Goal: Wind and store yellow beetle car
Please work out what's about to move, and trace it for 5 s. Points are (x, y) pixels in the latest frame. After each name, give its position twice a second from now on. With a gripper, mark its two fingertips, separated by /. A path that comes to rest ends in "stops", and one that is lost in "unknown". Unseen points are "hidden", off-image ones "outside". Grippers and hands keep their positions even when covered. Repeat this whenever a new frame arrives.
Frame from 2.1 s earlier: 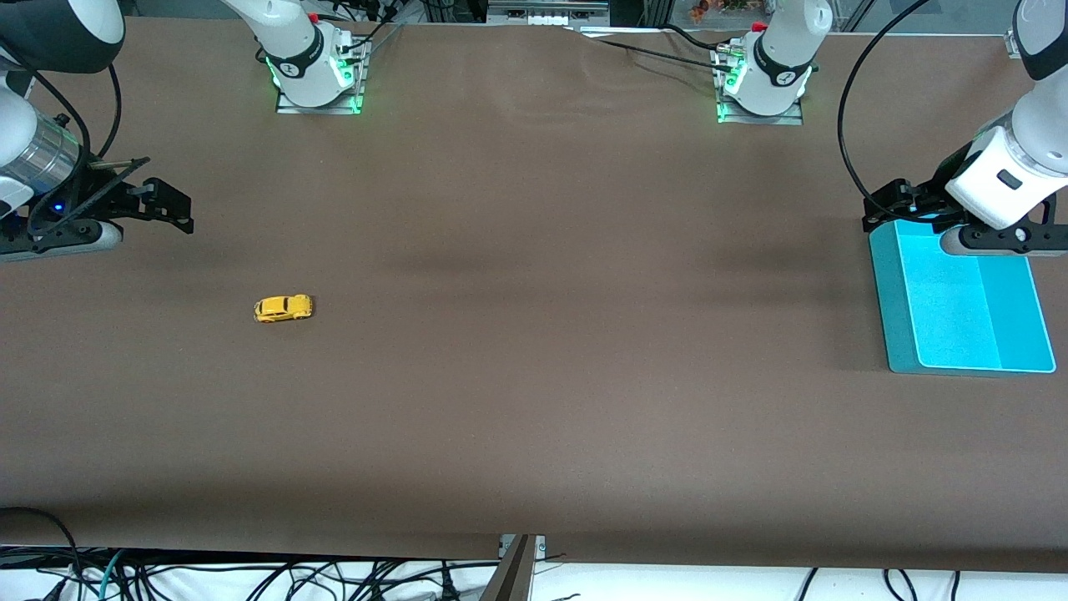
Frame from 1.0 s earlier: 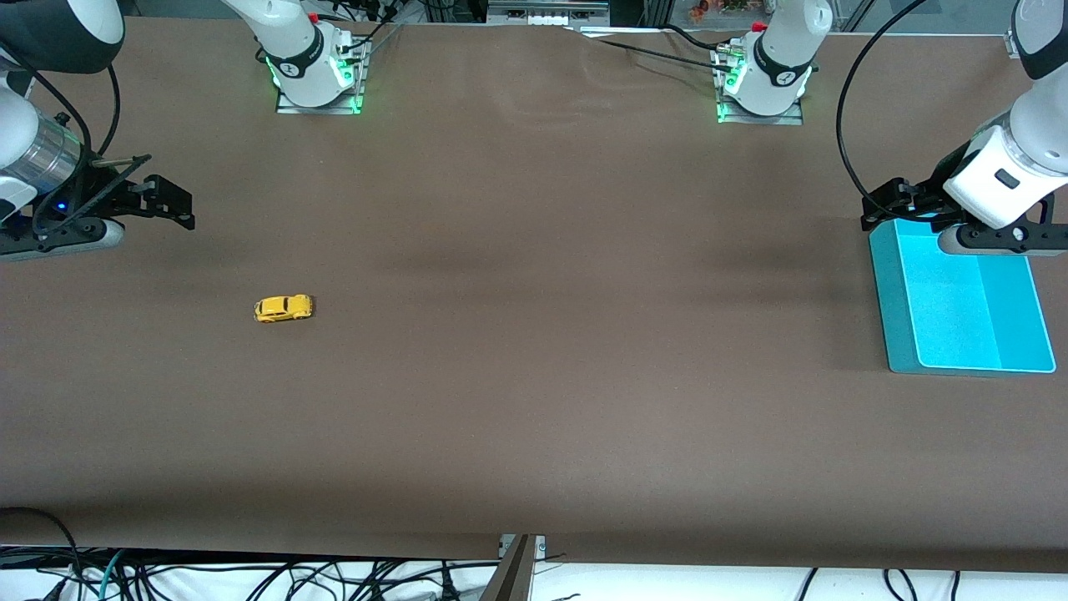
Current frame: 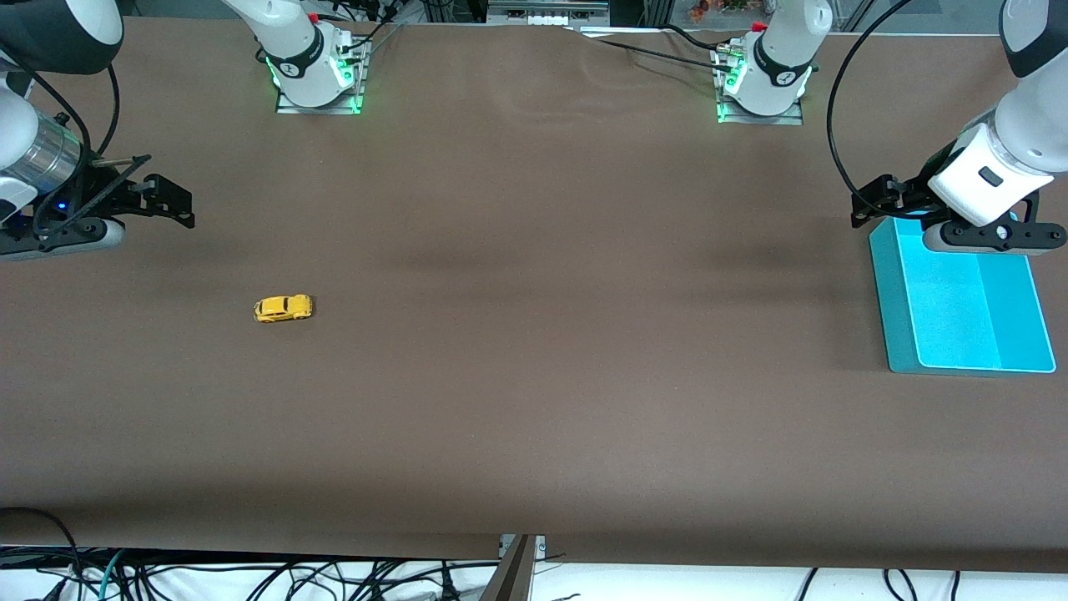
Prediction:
robot's right gripper: (125, 231)/(189, 222) (125, 231)/(189, 222) (126, 231)/(189, 222) (127, 231)/(190, 221) (129, 230)/(192, 221) (151, 230)/(212, 217) (197, 264)/(245, 233) (228, 314)/(256, 270) (259, 321)/(272, 278) (266, 330)/(274, 288) (272, 326)/(279, 285)

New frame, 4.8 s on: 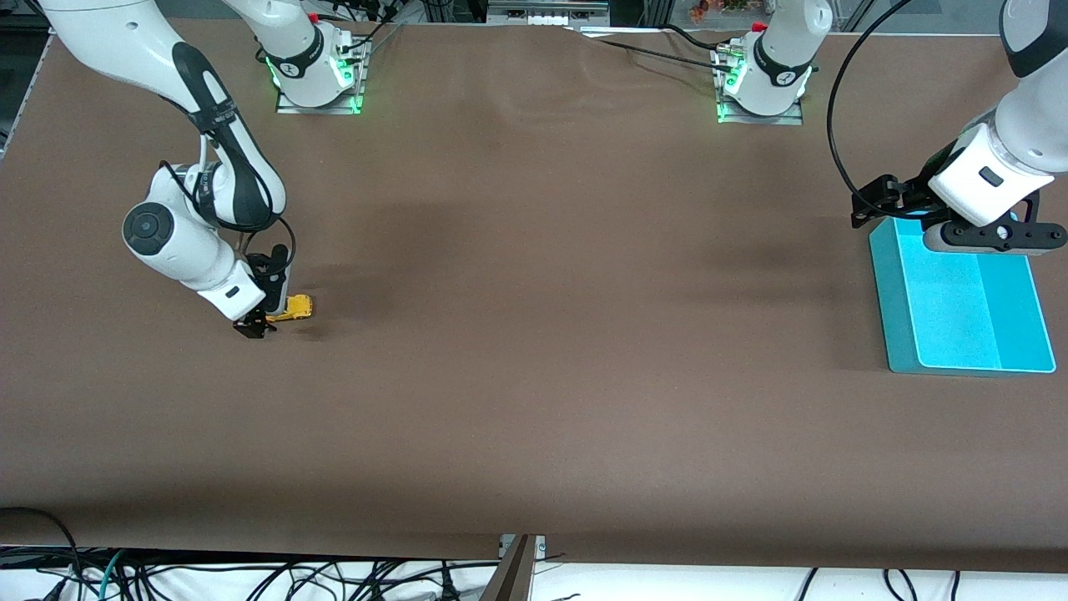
yellow beetle toy car: (284, 309) (284, 309) (285, 310) (286, 311) (285, 312) (257, 314) (228, 315) (217, 315) (243, 313) (337, 305) (519, 289)
robot's right gripper: (271, 328)/(278, 287) (273, 323)/(279, 288) (275, 316)/(278, 298) (281, 318)/(284, 300) (278, 319)/(281, 302) (252, 321)/(255, 304) (208, 323)/(213, 305) (205, 323)/(210, 305) (217, 325)/(220, 303) (216, 343)/(221, 301) (188, 330)/(205, 282)

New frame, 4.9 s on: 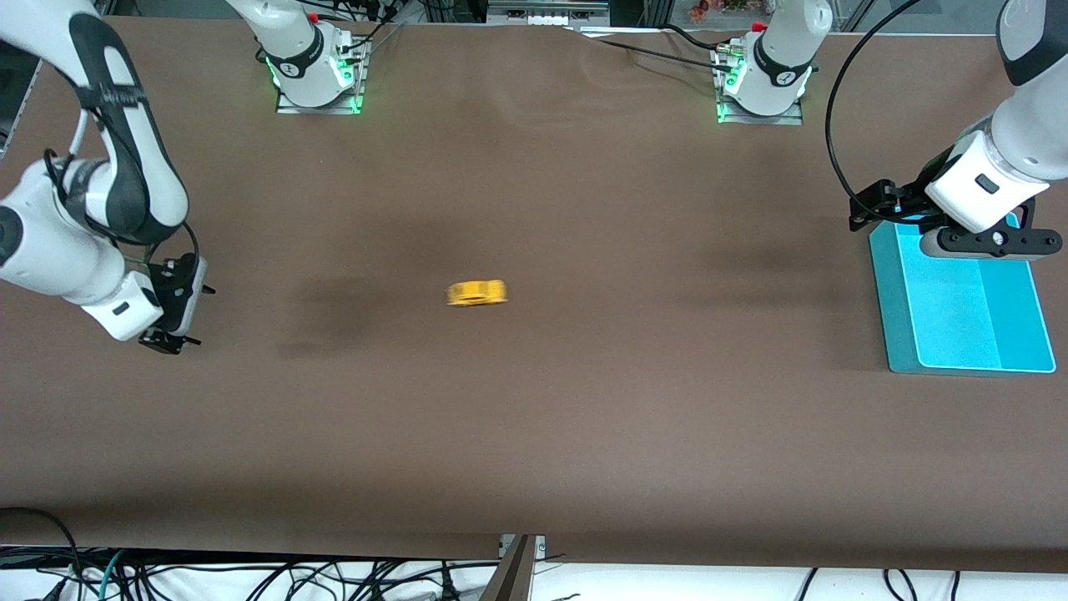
yellow beetle toy car: (477, 292) (645, 280) (786, 269) (842, 264) (846, 264) (846, 264) (846, 264) (846, 264) (846, 264) (840, 262) (822, 258)
robot's left gripper: (854, 224)/(914, 226) (854, 224)/(914, 227) (854, 225)/(914, 227) (853, 225)/(913, 227) (849, 211)/(904, 231) (853, 203)/(892, 236) (843, 214)/(868, 253) (833, 228)/(850, 267) (834, 239)/(846, 276) (831, 247)/(839, 275) (826, 261)/(830, 279)
robot's right gripper: (195, 340)/(209, 293) (153, 300)/(183, 251) (126, 265)/(175, 224) (121, 249)/(179, 219) (127, 225)/(189, 211) (116, 211)/(180, 200) (108, 211)/(173, 201) (90, 212)/(158, 202) stops

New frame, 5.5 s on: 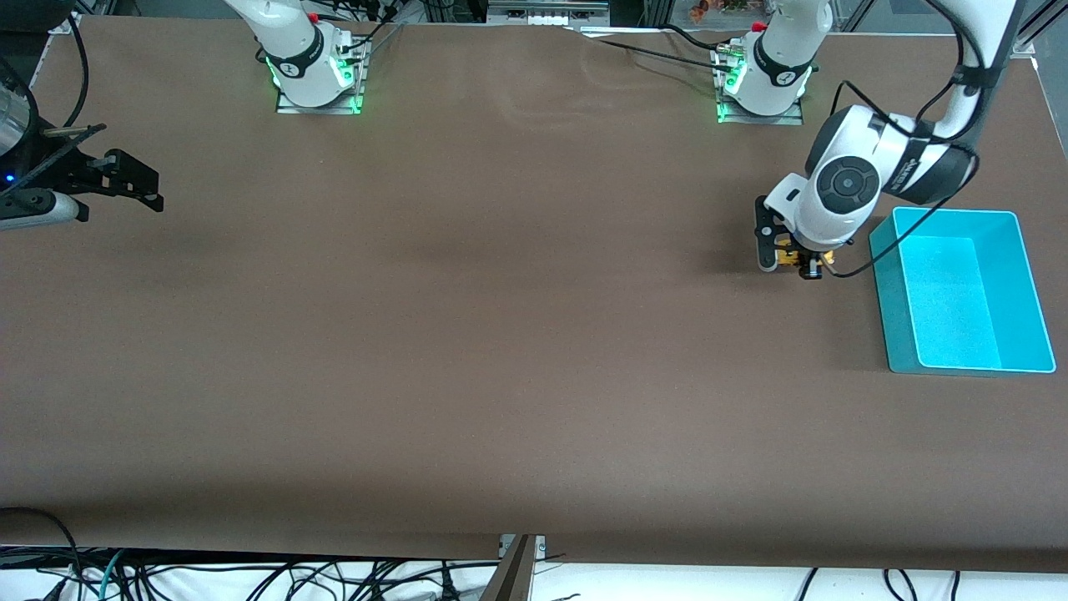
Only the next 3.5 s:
yellow beetle toy car: (804, 254) (901, 255) (960, 270) (950, 286) (945, 288) stops
robot's left gripper: (795, 244)/(797, 265) (900, 244)/(904, 268) (942, 262)/(943, 283) (932, 275)/(935, 301) (961, 261)/(965, 305) (994, 247)/(998, 299) (920, 232)/(935, 285) (898, 214)/(943, 255)

